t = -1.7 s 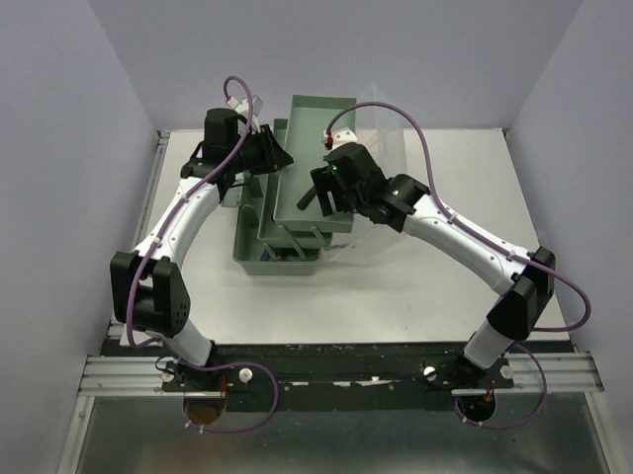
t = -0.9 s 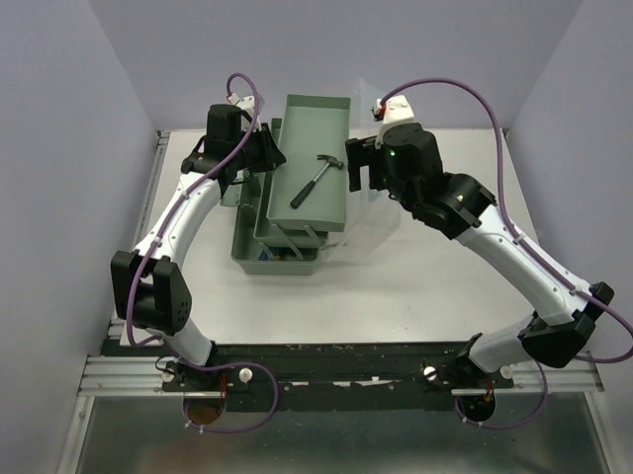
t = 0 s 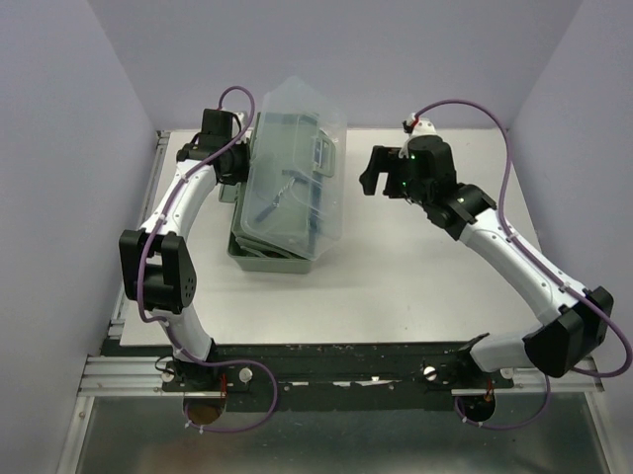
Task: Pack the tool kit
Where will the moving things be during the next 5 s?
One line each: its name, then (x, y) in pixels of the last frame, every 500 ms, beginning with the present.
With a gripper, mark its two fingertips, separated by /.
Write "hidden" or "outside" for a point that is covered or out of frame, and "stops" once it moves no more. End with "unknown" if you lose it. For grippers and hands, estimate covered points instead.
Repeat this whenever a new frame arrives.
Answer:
green toolbox with clear lid: (285, 182) (278, 183) (246, 185) (242, 191) (253, 192) (320, 201) (356, 210) (358, 211) (355, 207) stops
black-handled hammer: (281, 195) (276, 197) (247, 196) (246, 198) (256, 195) (325, 204) (362, 215) (364, 217) (362, 213) stops
robot's left gripper: (251, 178)/(251, 178) (236, 179)/(246, 178) (187, 173)/(202, 169) (161, 174)/(191, 162) (201, 187)/(227, 175) (281, 182)/(296, 180) (309, 200)/(336, 201) (274, 209)/(298, 204) (289, 213)/(307, 206) (290, 213)/(300, 208) (293, 210)/(298, 207)
robot's right gripper: (362, 177)/(394, 177) (339, 188)/(365, 189) (339, 188)/(366, 189) (340, 189)/(366, 189) (317, 198)/(343, 193) (332, 200)/(361, 194) (396, 201)/(431, 198) (390, 206)/(422, 206) (381, 191)/(399, 193) (380, 179)/(394, 180) (380, 179)/(394, 180)

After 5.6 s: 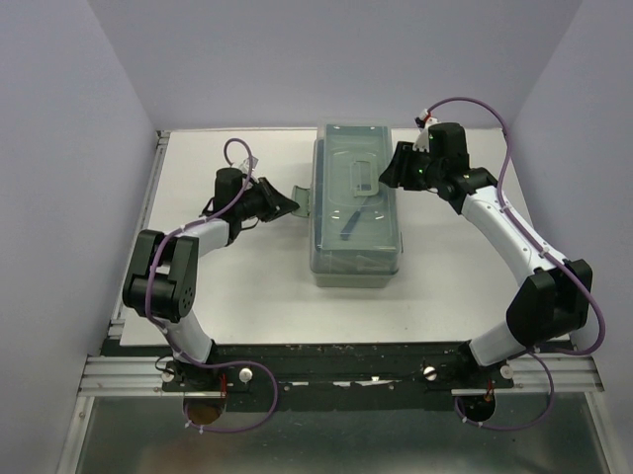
robot's left gripper: (297, 206)/(298, 205) (301, 204)/(303, 203) (300, 202)/(302, 201) (303, 200)/(305, 199) (308, 196)/(312, 195) (312, 187)/(318, 186) (294, 189)/(312, 184) (283, 207)/(301, 200) (291, 210)/(309, 204) (295, 209)/(314, 205) (270, 199)/(294, 192)

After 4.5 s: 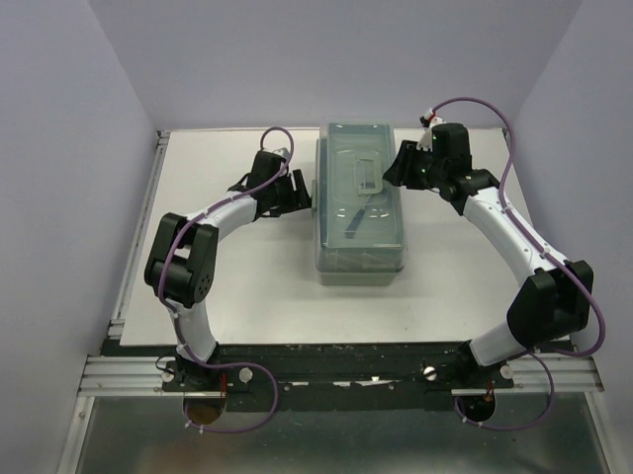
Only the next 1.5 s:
robot's left gripper: (295, 209)/(314, 205) (274, 201)/(297, 194) (216, 181)/(243, 171) (193, 173)/(227, 169)
robot's right gripper: (383, 177)/(397, 178) (387, 178)/(403, 179) (432, 171)/(461, 176) (461, 188)/(495, 194)

